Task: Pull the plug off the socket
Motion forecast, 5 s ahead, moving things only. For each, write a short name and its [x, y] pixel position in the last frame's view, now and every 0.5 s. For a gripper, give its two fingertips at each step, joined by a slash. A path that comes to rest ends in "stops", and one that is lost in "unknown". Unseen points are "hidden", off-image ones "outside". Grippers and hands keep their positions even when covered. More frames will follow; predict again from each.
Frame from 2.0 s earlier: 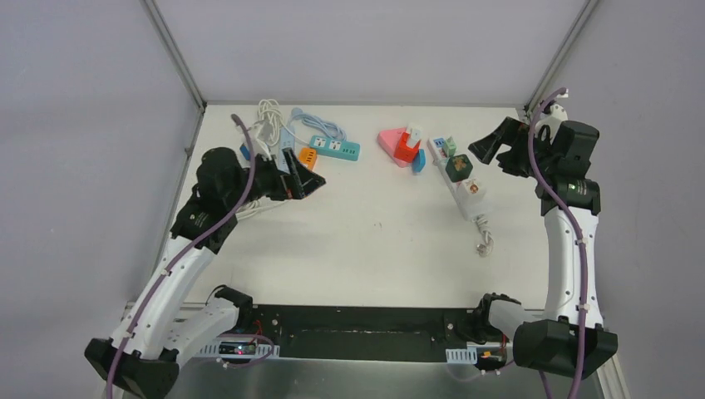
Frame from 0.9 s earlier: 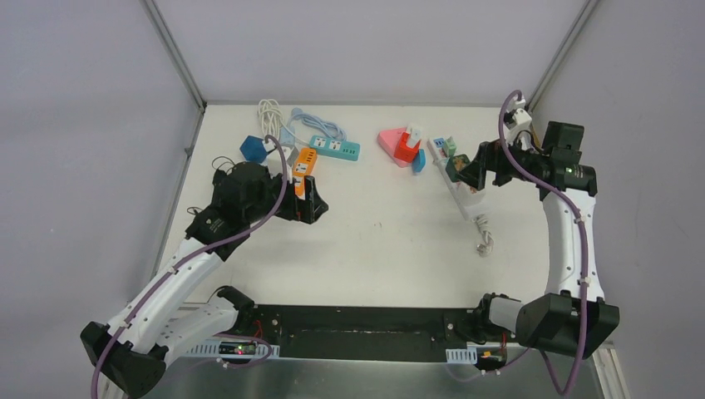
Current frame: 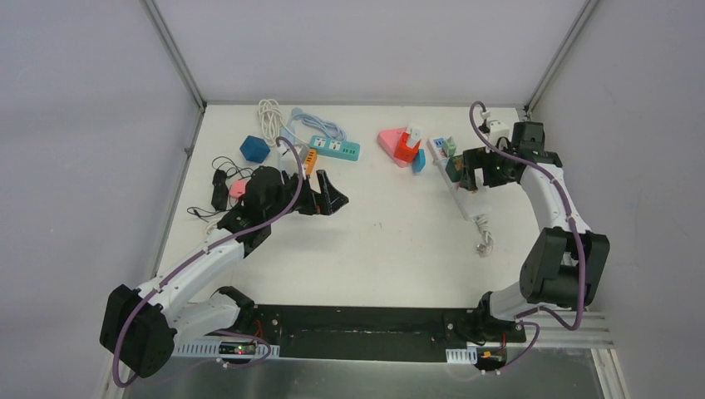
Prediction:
white power strip: [456, 180] [457, 182] [459, 184] [462, 208] [441, 232] [414, 245] [409, 246] stops
light green plug: [448, 147] [449, 149] [449, 152] [447, 177] [418, 212] [386, 237] [381, 240] stops
dark green cube adapter: [458, 168] [459, 170] [459, 173] [463, 198] [444, 226] [417, 241] [413, 243] stops
white cube adapter: [473, 191] [473, 193] [474, 196] [484, 220] [473, 239] [453, 244] [447, 242] stops
robot's left gripper: [326, 191]/[349, 197] [325, 195]/[347, 201] [323, 194]/[346, 200] [328, 198]/[348, 208] [337, 202]/[352, 217] [345, 217]/[358, 239] [341, 216]/[357, 240] [343, 218]/[358, 242] [348, 219]/[360, 246] [367, 232]/[372, 260] [379, 228]/[382, 248]
robot's right gripper: [461, 184]/[489, 178] [458, 189]/[485, 183] [461, 189]/[478, 185] [474, 220]/[489, 212] [469, 247]/[476, 232] [439, 253]/[437, 234] [434, 263]/[430, 233] [434, 252]/[434, 220] [425, 254]/[422, 224] stops

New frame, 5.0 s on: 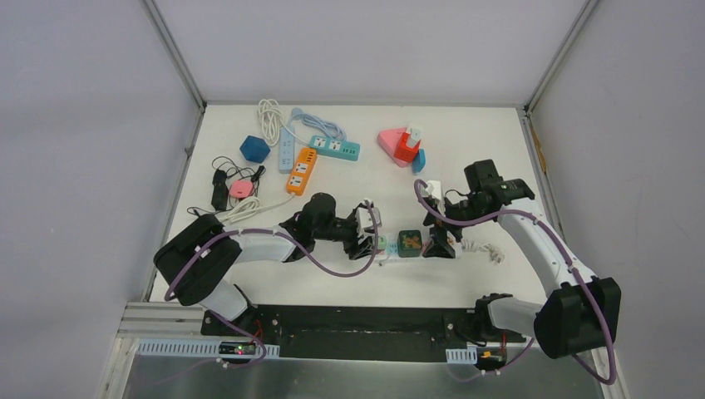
robot's left gripper: [380, 228]/[382, 248] [386, 237]/[387, 243] [387, 238]/[388, 244] [388, 239]/[389, 246] stops
robot's right gripper: [423, 254]/[424, 225] [419, 252]/[421, 223] [412, 254]/[410, 224] [412, 255]/[410, 235] stops

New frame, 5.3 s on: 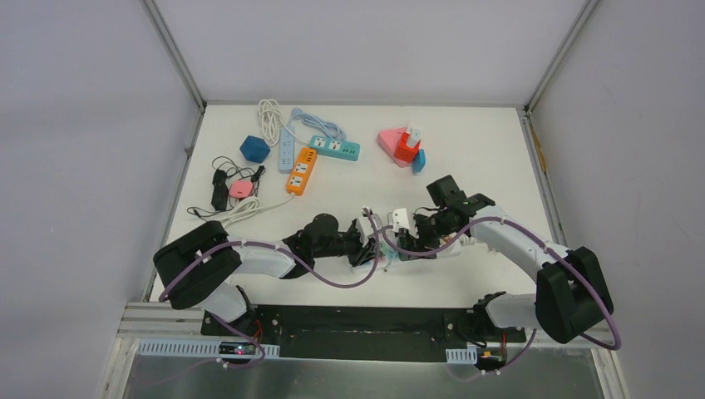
light green plug: [379, 246] [378, 242] [375, 237] [371, 233] [384, 222] [391, 218] [392, 218] [393, 216] [395, 217] [397, 221] [407, 217]
robot's left gripper: [383, 244]/[385, 250] [383, 233]/[386, 240] [379, 237]/[381, 244] [373, 228]/[377, 231] [384, 210]/[389, 210] [395, 215]/[399, 214] [394, 214]/[398, 213] [393, 211]/[397, 210] [394, 209]/[398, 208] [380, 212]/[393, 209] [345, 210]/[365, 209]
robot's right gripper: [410, 256]/[406, 237] [408, 256]/[405, 237] [410, 260]/[408, 230] [414, 250]/[415, 218] [399, 238]/[401, 212] [386, 234]/[390, 209] [396, 223]/[408, 201] [390, 226]/[402, 206] [390, 223]/[395, 214] [397, 233]/[401, 222] [406, 231]/[410, 220]

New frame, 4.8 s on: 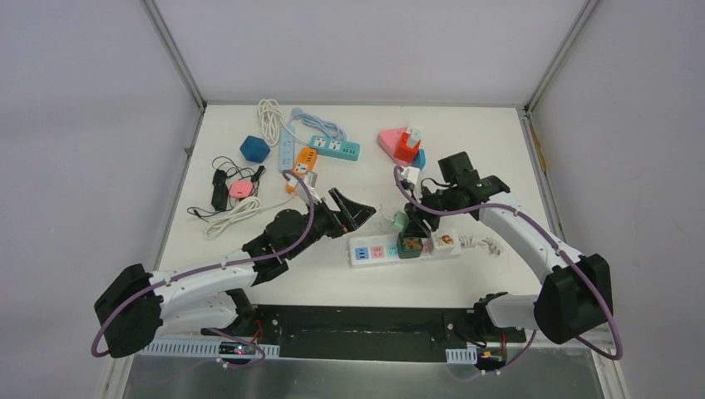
light green plug: [401, 222] [420, 207] [439, 194] [458, 178] [472, 166] [484, 156] [484, 145] [471, 143] [460, 150] stops
robot's left gripper: [357, 210]/[375, 208] [332, 215]/[354, 215] [329, 219]/[352, 220] [326, 219]/[349, 221] [325, 220]/[348, 223] [322, 221]/[346, 223] [320, 221]/[344, 223] [319, 222]/[343, 223] [319, 225]/[344, 226] stops
robot's right gripper: [402, 234]/[405, 222] [418, 222]/[423, 211] [436, 207]/[443, 198] [454, 193]/[464, 187] [469, 175]/[480, 171] [481, 167]/[492, 164] [484, 156]/[496, 156] [463, 152]/[474, 151] [455, 158]/[466, 157] [451, 162]/[473, 160] [463, 153]/[488, 147]

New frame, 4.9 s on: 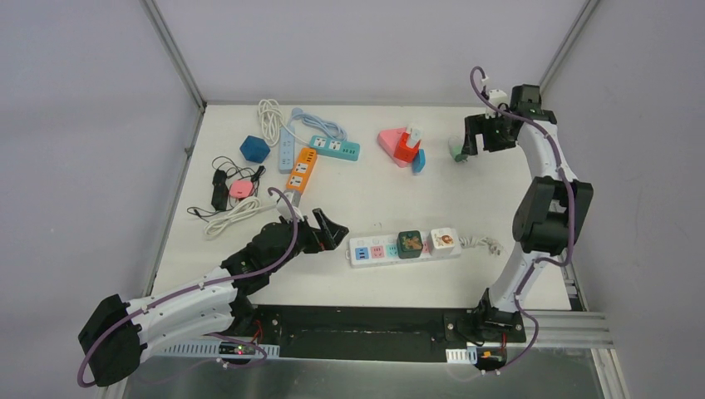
robot's left gripper: [324, 226]/[348, 228] [328, 224]/[350, 227] [331, 223]/[353, 226] [333, 224]/[354, 228] [333, 224]/[353, 228] [335, 225]/[354, 228] [337, 226]/[356, 231] [339, 228]/[358, 235] [347, 231]/[365, 243] [349, 231]/[366, 250] [344, 228]/[360, 253]
robot's right gripper: [463, 153]/[488, 148] [456, 165]/[479, 157] [450, 179]/[468, 164] [443, 199]/[457, 177] [440, 213]/[451, 189] [439, 216]/[449, 192] [439, 218]/[448, 194] [439, 219]/[448, 194] [432, 236]/[437, 207] [423, 252]/[418, 221] [410, 256]/[404, 225]

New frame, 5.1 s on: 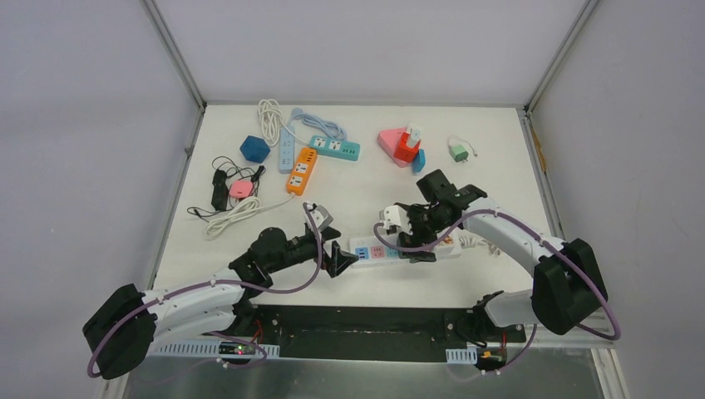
robot's left gripper: [342, 229]/[358, 254] [351, 233]/[362, 264] [365, 232]/[370, 264] [371, 239]/[373, 262] stops

